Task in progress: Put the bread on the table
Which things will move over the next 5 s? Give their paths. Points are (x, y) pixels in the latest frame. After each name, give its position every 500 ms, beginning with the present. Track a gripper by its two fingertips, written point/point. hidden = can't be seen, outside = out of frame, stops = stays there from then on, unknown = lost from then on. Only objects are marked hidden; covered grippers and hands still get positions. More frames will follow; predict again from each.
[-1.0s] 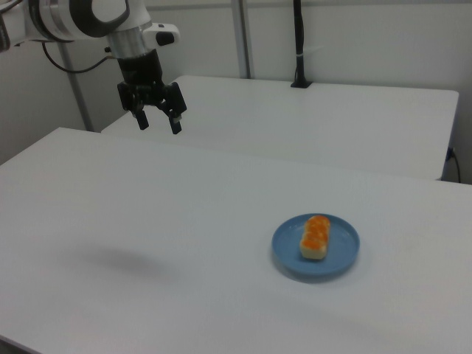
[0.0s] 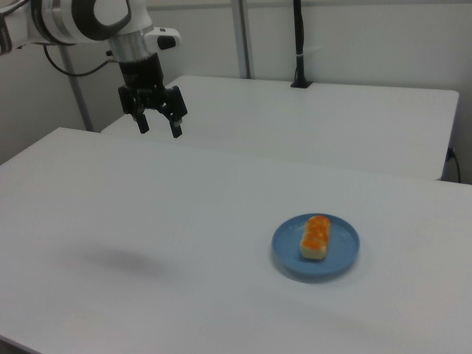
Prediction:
golden bread roll: (315, 237) (315, 237) (316, 238) (317, 239) (318, 240) (306, 217) (265, 203) (204, 199) (158, 197) (140, 203) (125, 207)
gripper: (178, 136)/(148, 133) (231, 156)/(200, 151) (300, 214)/(267, 209) (327, 233)/(292, 230) (340, 244)/(309, 240) (330, 227)/(316, 226) (278, 197)/(265, 195) (226, 204)/(214, 202) (148, 197)/(136, 196) (139, 202)/(119, 200) (163, 143)/(137, 142)

